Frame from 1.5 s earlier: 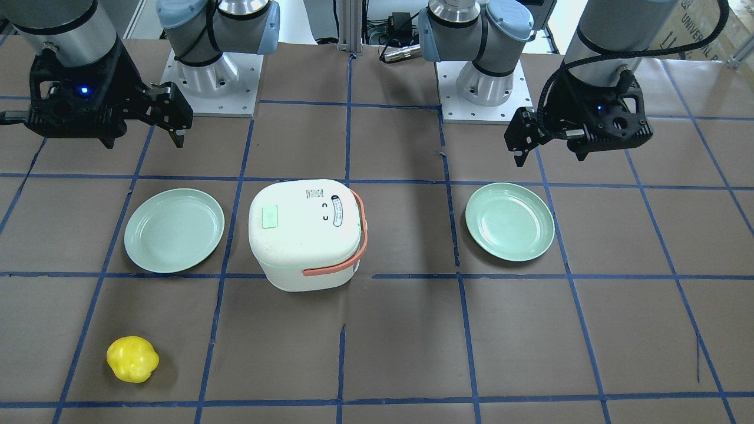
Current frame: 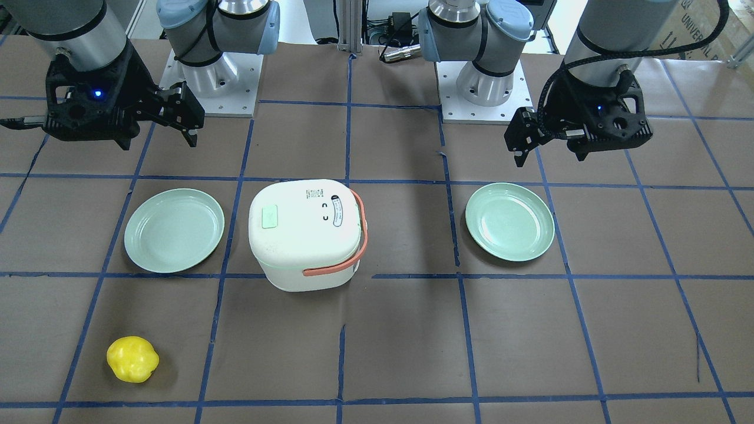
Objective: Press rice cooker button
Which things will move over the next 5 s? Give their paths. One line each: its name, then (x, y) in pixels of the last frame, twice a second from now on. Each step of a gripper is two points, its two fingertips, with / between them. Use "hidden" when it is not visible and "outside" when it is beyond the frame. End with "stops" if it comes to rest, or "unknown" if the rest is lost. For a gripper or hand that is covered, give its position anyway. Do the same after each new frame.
robot's right gripper: (192, 143)/(131, 145) (198, 146)/(137, 146) (244, 174)/(189, 175) (260, 193)/(248, 193) (267, 202)/(264, 202) (267, 208)/(264, 208) (269, 222)/(266, 222) stops

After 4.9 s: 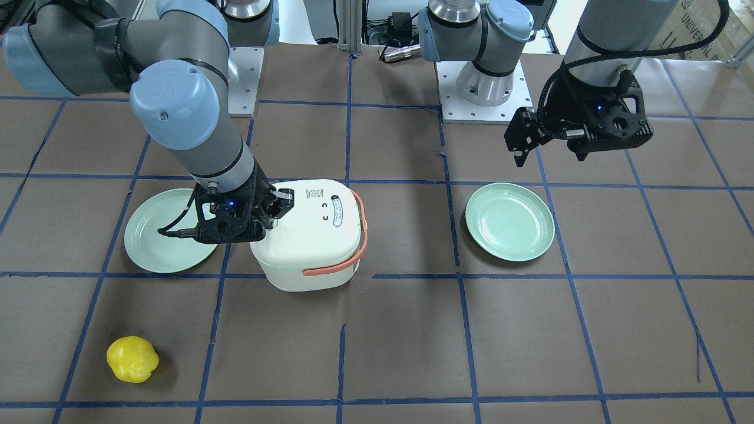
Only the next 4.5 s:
robot's right gripper: (271, 225)/(268, 225) (271, 226)/(268, 226) (268, 209)/(262, 210) (252, 184)/(227, 185) (210, 164)/(155, 163) (187, 159)/(124, 158) (191, 155)/(123, 154) (203, 150)/(138, 151) (208, 143)/(144, 144) (212, 138)/(150, 140)

